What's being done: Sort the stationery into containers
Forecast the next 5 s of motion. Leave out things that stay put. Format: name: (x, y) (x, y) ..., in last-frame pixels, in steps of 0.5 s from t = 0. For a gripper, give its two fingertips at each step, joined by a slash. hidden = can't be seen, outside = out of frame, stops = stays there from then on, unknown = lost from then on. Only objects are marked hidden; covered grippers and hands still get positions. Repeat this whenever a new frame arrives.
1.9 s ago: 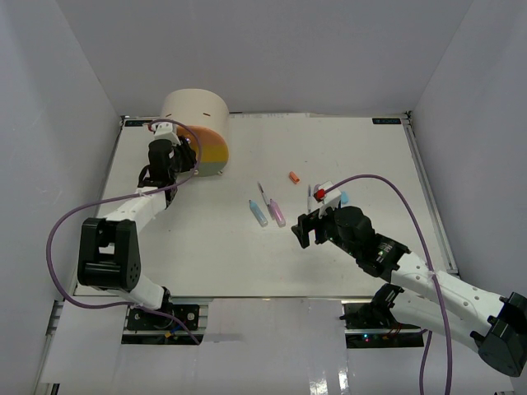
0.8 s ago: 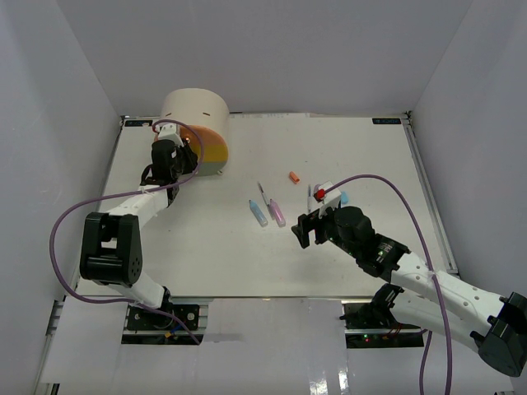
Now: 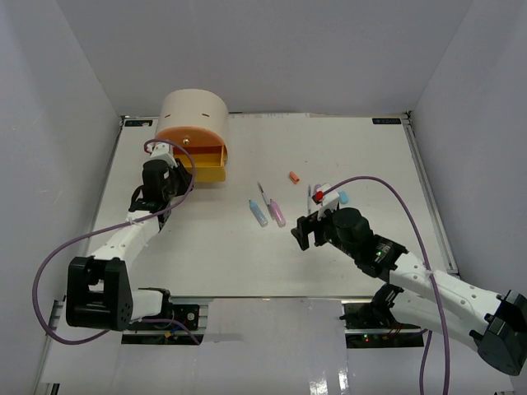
thin yellow pen: hidden hidden hidden hidden (331, 200) (331, 200) (331, 200) (320, 191) (290, 176) (267, 182) (253, 180)
robot's left gripper: (186, 178)/(192, 177) (186, 186)/(192, 184) (186, 188)/(194, 186) (181, 184)/(197, 180) (171, 188)/(195, 183) (169, 182)/(194, 177) (172, 185)/(197, 179) (192, 183)/(213, 176) (243, 168)/(259, 162) (265, 166)/(267, 165) (240, 156)/(241, 155)
robot's right gripper: (292, 230)/(313, 217) (290, 231)/(312, 218) (291, 231)/(312, 219) (295, 224)/(319, 214) (327, 212)/(350, 212) (332, 207)/(344, 207) (332, 209)/(338, 209) (333, 198)/(334, 197) (285, 194)/(287, 193) (274, 195)/(275, 194) (269, 198)/(288, 185)

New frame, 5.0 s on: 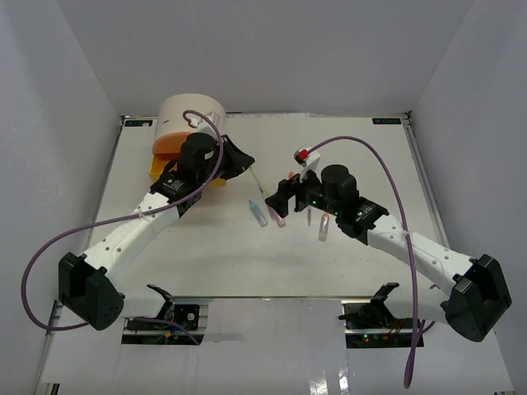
thin yellow pen: (259, 183) (193, 158) (189, 162) hidden hidden hidden hidden hidden hidden hidden hidden
thin blue pen: (310, 205) (310, 205) (310, 205) hidden hidden hidden (291, 179) (272, 181) (228, 167) (192, 156) hidden
robot's left gripper: (250, 159)/(252, 158) (173, 144)/(174, 143) (172, 151)/(179, 140) (158, 154)/(177, 136) (165, 158)/(188, 147) (212, 162)/(234, 156) (256, 166)/(277, 161) (272, 162)/(275, 161) (255, 156)/(256, 155) (169, 140)/(170, 139) (163, 154)/(173, 139)
robot's right gripper: (266, 199)/(286, 185) (281, 206)/(303, 196) (289, 208)/(313, 201) (297, 214)/(318, 210) (305, 215)/(312, 214) (317, 208)/(318, 208) (294, 194)/(295, 193) (285, 199)/(286, 198) (277, 208)/(294, 191) (282, 210)/(301, 195) (280, 214)/(300, 199)

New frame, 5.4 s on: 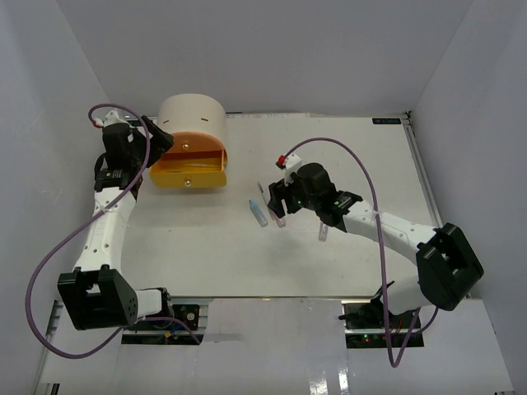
thin white and purple pen: (265, 201) (265, 201) (265, 201) (266, 196) (266, 185) (263, 182) (248, 177) (213, 163) (187, 157) (183, 162) hidden
robot's left gripper: (151, 153)/(170, 136) (148, 164)/(172, 152) (153, 166)/(176, 155) (162, 166)/(184, 155) (212, 163)/(232, 154) (253, 167)/(266, 162) (258, 162)/(260, 161) (189, 147)/(190, 146) (172, 144)/(174, 141) (168, 158)/(178, 143) (145, 159)/(167, 143)
robot's right gripper: (268, 205)/(284, 195) (266, 214)/(272, 211) (270, 215)/(275, 213) (272, 212)/(273, 212) (276, 198)/(278, 198) (271, 197)/(272, 196) (267, 201)/(276, 191) (276, 210)/(297, 193) (282, 214)/(304, 198) (284, 215)/(305, 200) (290, 218)/(312, 204)

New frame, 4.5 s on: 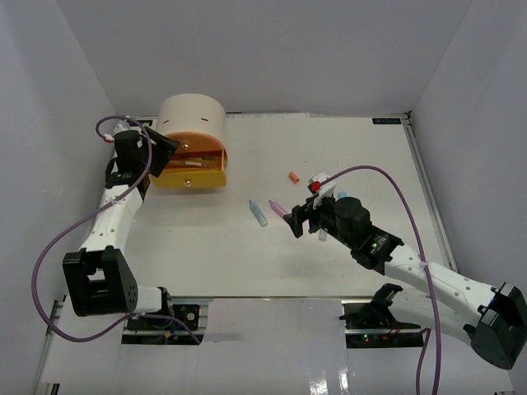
yellow drawer: (189, 170) (189, 170) (189, 170) (189, 170) (189, 170) (189, 170) (189, 170) (189, 168) (190, 164) (191, 161) (192, 159)
robot's left gripper: (167, 158)/(177, 143) (145, 160)/(167, 146) (179, 193)/(202, 186) (178, 193)/(197, 187) (180, 186)/(195, 182) (186, 185)/(193, 183) (188, 185)/(194, 183) (189, 183)/(195, 181) (189, 176)/(196, 175) (190, 168)/(196, 166) (190, 165)/(197, 163)
robot's right gripper: (284, 215)/(305, 200) (291, 218)/(313, 204) (295, 217)/(317, 205) (298, 219)/(321, 207) (298, 219)/(321, 207) (298, 220)/(321, 208) (297, 220)/(320, 208) (296, 223)/(318, 210) stops

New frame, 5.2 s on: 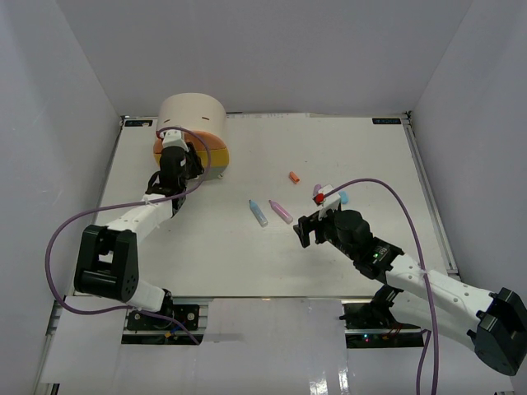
robot's left gripper: (188, 161)/(199, 158) (185, 160)/(200, 156) (178, 172)/(198, 163) (184, 202)/(194, 191) (190, 192)/(197, 184) (191, 180)/(196, 174) (192, 180)/(197, 174) (193, 177)/(197, 172) (195, 176)/(197, 172) (195, 179)/(197, 176) (194, 188)/(197, 185)

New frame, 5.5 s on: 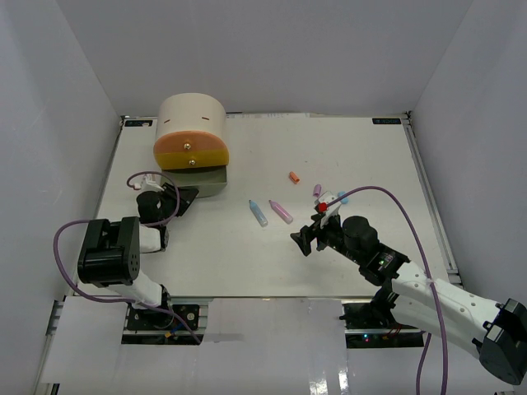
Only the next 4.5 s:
robot's left gripper: (194, 193)/(197, 190) (194, 198)/(197, 194) (188, 209)/(198, 196) (169, 198)/(189, 186) (175, 204)/(197, 197) (179, 203)/(201, 198) (198, 202)/(216, 198) (240, 184)/(254, 180) (272, 178)/(283, 175) (282, 176)/(285, 175)
robot's right gripper: (291, 234)/(310, 217) (290, 234)/(309, 218) (290, 235)/(309, 218) (301, 228)/(327, 220) (313, 242)/(337, 241) (317, 235)/(331, 236) (322, 234)/(329, 235) (293, 210)/(299, 207) (285, 201)/(291, 197) (285, 200)/(291, 196)

